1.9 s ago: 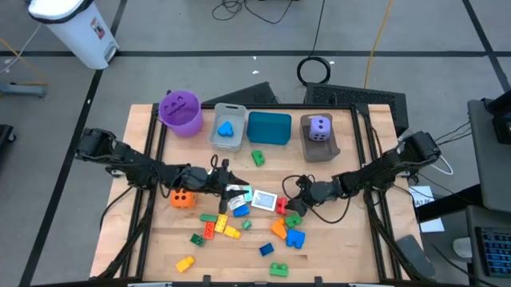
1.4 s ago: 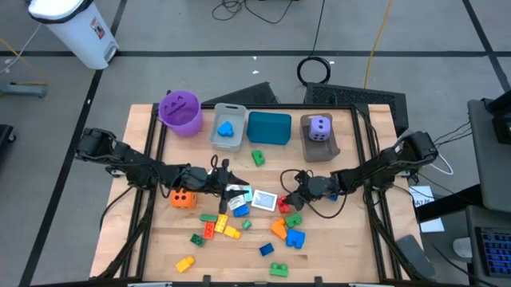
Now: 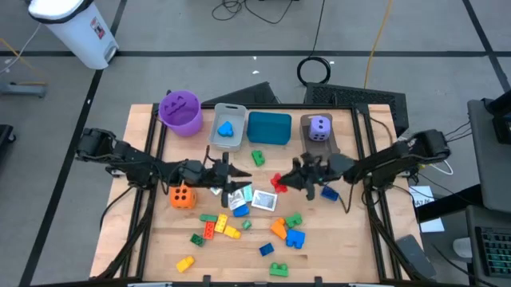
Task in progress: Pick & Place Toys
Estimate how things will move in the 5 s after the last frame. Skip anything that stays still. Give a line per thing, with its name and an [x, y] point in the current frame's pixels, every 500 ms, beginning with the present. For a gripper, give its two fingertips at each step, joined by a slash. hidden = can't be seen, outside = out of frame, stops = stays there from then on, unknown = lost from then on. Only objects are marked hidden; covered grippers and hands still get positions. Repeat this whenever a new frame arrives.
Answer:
red toy block: [279, 183] [280, 167] [282, 163] [282, 163] [283, 162] [270, 152] [248, 133] [233, 115] [232, 110] hidden hidden
robot's left gripper: [252, 175]/[252, 181] [259, 156]/[259, 166] [274, 153]/[276, 167] [289, 159]/[289, 173] [289, 162]/[289, 169] [285, 160]/[285, 168] [244, 127]/[248, 135] [229, 113]/[233, 119] [226, 112]/[230, 116] [222, 114]/[226, 119] [220, 114]/[224, 120]
robot's right gripper: [277, 180]/[277, 179] [280, 166]/[280, 166] [282, 163]/[282, 163] [283, 163]/[283, 163] [283, 163]/[283, 162] [289, 164]/[288, 156] [288, 171]/[287, 160] [289, 176]/[288, 167] [294, 176]/[293, 168] stops

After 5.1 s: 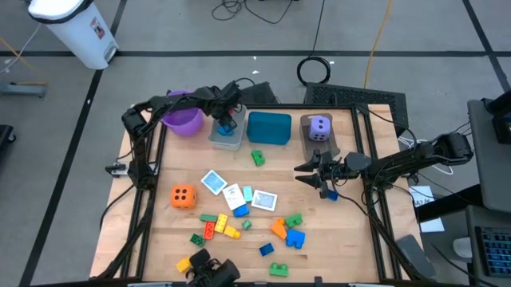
dark blue toy brick: [329, 194] [329, 194] [329, 194] [329, 194] [329, 194] hidden hidden [329, 194] [329, 194] [318, 184] [305, 173]
robot's left gripper: [220, 114]/[224, 120] [219, 113]/[224, 119] [222, 113]/[227, 120] [230, 114]/[234, 123] [242, 158]/[242, 168] [252, 190]/[250, 203] [258, 191]/[256, 204] [259, 178]/[259, 190] [260, 171]/[260, 183] [260, 166]/[260, 178] [260, 166]/[260, 178]
robot's right gripper: [295, 177]/[294, 169] [295, 177]/[294, 169] [294, 176]/[294, 169] [295, 176]/[294, 167] [296, 175]/[295, 166] [295, 196]/[293, 187] [313, 198]/[315, 189] [324, 194]/[327, 185] [321, 197]/[325, 184] [322, 197]/[326, 186] [308, 190]/[310, 184]

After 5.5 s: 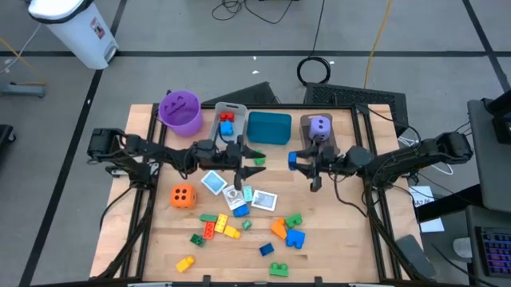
dark blue toy brick: [292, 161] [291, 161] [291, 160] [291, 159] [290, 159] [262, 141] [246, 131] [231, 120] [227, 121] [225, 126] [225, 127]
robot's left gripper: [266, 156]/[266, 168] [279, 151]/[279, 164] [293, 153]/[292, 170] [294, 155]/[293, 168] [292, 158]/[291, 166] [259, 138]/[260, 146] [224, 119]/[227, 125] [218, 117]/[222, 123] [221, 109]/[228, 119] [231, 102]/[235, 113] [236, 149]/[232, 162]
robot's right gripper: [289, 162]/[289, 154] [286, 161]/[287, 153] [287, 162]/[287, 154] [288, 163]/[287, 154] [291, 160]/[291, 150] [293, 161]/[293, 151] [290, 166]/[290, 156] [289, 167]/[290, 158] [289, 168]/[289, 159] [289, 169]/[289, 159] [286, 177]/[286, 168]

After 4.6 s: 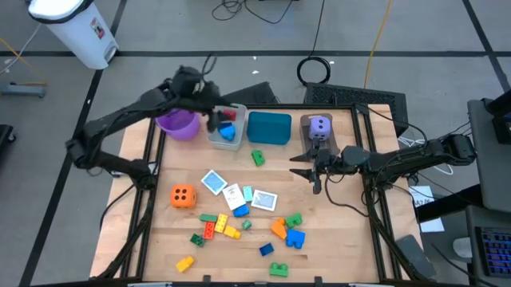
green toy block: [294, 220] [294, 220] [294, 220] [293, 219] [290, 213] [287, 205] [284, 196] [280, 187] [278, 180] stops
robot's left gripper: [232, 108]/[234, 119] [237, 157]/[233, 170] [239, 169]/[235, 184] [240, 167]/[236, 182] [240, 167]/[236, 182] [240, 162]/[238, 177] [253, 163]/[253, 178] [276, 177]/[273, 192] [278, 174]/[277, 189] [278, 176]/[277, 186] [277, 177]/[277, 185]
robot's right gripper: [289, 169]/[289, 160] [286, 183]/[285, 175] [292, 215]/[290, 207] [293, 222]/[291, 214] [290, 214]/[289, 211] [284, 204]/[283, 200] [279, 186]/[279, 182] [279, 183]/[278, 179] [278, 180]/[278, 176] stops

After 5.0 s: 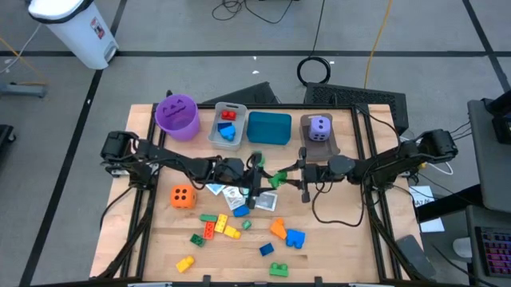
green toy block: [277, 179] [269, 160] [255, 141] [232, 113] hidden [236, 123] stops
robot's left gripper: [277, 177]/[277, 185] [271, 168]/[271, 169] [259, 148]/[259, 148] [234, 122]/[234, 122] [231, 122]/[232, 124] [230, 122]/[233, 127] [244, 136]/[245, 146] [259, 171]/[255, 183] [262, 189]/[257, 203] [263, 186]/[260, 199] [251, 185]/[248, 197]
robot's right gripper: [278, 182]/[278, 174] [284, 181]/[283, 170] [287, 182]/[286, 171] [289, 185]/[287, 175] [289, 185]/[288, 176] [289, 185]/[288, 176] [289, 185]/[288, 176] [289, 185]/[288, 176] [289, 185]/[288, 176] [296, 182]/[295, 173] [287, 186]/[286, 177]

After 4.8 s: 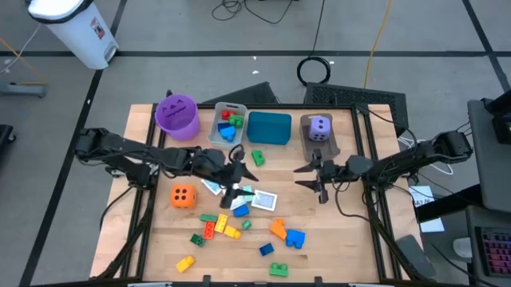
robot's left gripper: [258, 181]/[255, 194] [245, 187]/[242, 199] [245, 196]/[243, 209] [246, 193]/[244, 206] [245, 197]/[242, 209] [245, 193]/[243, 205] [246, 185]/[245, 197] [248, 173]/[248, 184] stops
robot's right gripper: [294, 181]/[293, 172] [272, 195]/[271, 185] [261, 206]/[261, 197] [259, 205]/[259, 196] [259, 208]/[260, 192] [259, 210]/[260, 190] [261, 206]/[263, 185] [264, 210]/[266, 190] [266, 210]/[268, 191] stops

